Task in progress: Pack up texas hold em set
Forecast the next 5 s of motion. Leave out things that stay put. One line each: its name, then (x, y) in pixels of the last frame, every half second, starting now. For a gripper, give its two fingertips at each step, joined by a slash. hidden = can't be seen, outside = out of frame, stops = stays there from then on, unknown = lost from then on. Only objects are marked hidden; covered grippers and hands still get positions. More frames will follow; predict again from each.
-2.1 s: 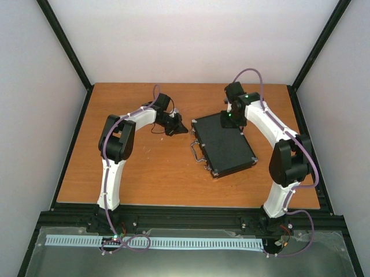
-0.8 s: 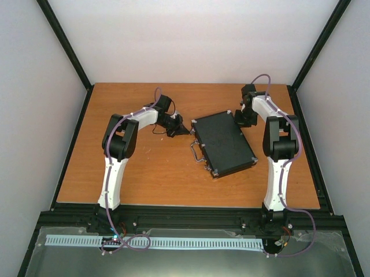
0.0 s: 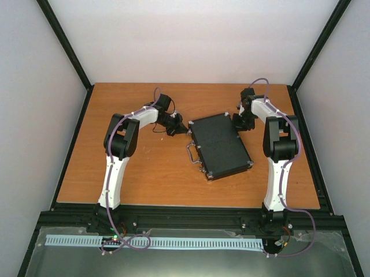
robot's left gripper: (189, 132)/(189, 132) (179, 131)/(179, 131) (179, 133)/(179, 133) (186, 132)/(186, 132) (184, 137)/(184, 137) (185, 138)/(185, 138) (187, 140)/(187, 140) (188, 136)/(188, 136) (180, 143)/(180, 143) (176, 131)/(176, 131) (180, 130)/(180, 130)

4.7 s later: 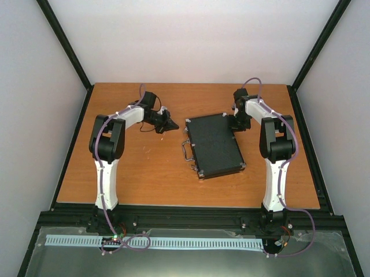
black poker case: (214, 145) (214, 145) (214, 145) (214, 146) (211, 147) (207, 148) stops
robot's left gripper: (179, 128)/(179, 128) (183, 132)/(183, 132) (184, 131)/(184, 131) (188, 129)/(188, 129) (187, 128)/(187, 128) (172, 127)/(174, 125) (172, 131)/(172, 131) (176, 134)/(176, 134) (178, 132)/(178, 132) (180, 129)/(180, 129) (182, 130)/(182, 130)
robot's right gripper: (234, 131)/(234, 132) (233, 131)/(234, 131) (233, 131)/(234, 132) (233, 132)/(234, 132) (233, 133)/(233, 133) (226, 133)/(226, 133) stops

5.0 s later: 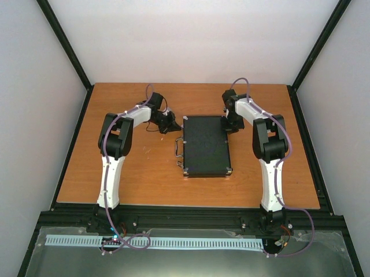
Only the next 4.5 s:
black poker case: (206, 146) (201, 147) (200, 147) (199, 147) (199, 147) (200, 146) (200, 146) (198, 145) stops
robot's left gripper: (182, 130)/(182, 130) (168, 132)/(176, 128) (167, 139)/(167, 139) (178, 163)/(178, 163) (172, 169)/(172, 169) (175, 169)/(175, 169) (176, 168)/(176, 168) (176, 165)/(176, 165) (174, 162)/(175, 162) (158, 153)/(177, 155)
robot's right gripper: (228, 134)/(228, 134) (223, 133)/(224, 133) (220, 133)/(220, 133) (220, 134)/(220, 134) (220, 135)/(221, 135) (221, 136)/(222, 136) (229, 154)/(229, 154) (222, 161)/(223, 161) (222, 161)/(223, 161) (218, 141)/(239, 139)

